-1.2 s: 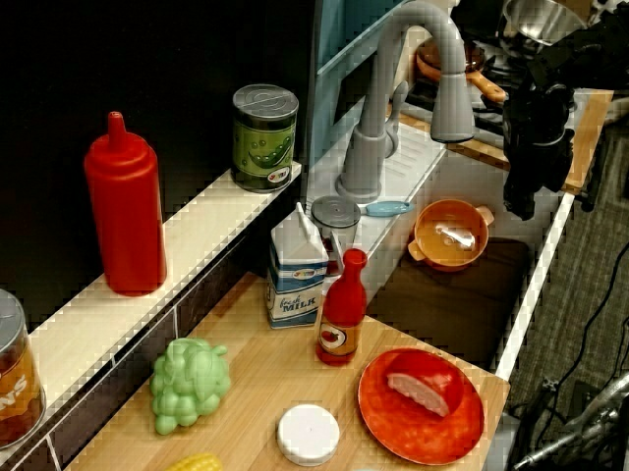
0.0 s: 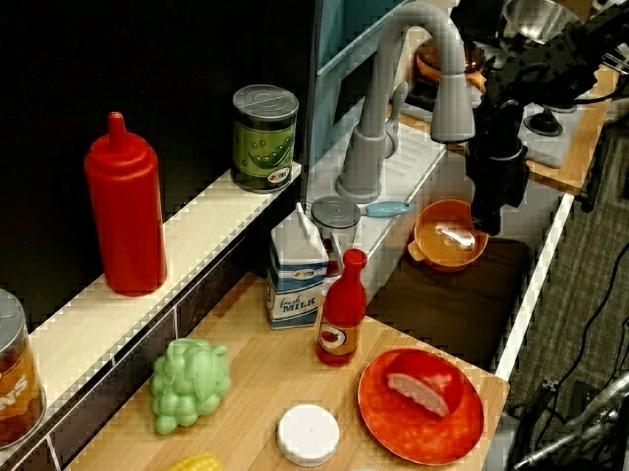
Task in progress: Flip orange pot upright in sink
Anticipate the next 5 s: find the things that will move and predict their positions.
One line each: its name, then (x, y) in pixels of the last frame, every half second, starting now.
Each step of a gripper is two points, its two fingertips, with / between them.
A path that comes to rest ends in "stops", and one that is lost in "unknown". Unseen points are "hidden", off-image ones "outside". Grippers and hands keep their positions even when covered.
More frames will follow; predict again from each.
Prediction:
black robot gripper: (479, 228)/(492, 235) (477, 231)/(492, 238) (462, 230)/(476, 236) (453, 235)/(466, 241) (443, 239)/(457, 245) (457, 256)/(472, 261) (471, 272)/(486, 276) (479, 271)/(497, 277) (479, 270)/(499, 273) (474, 269)/(497, 274) (467, 270)/(492, 277)

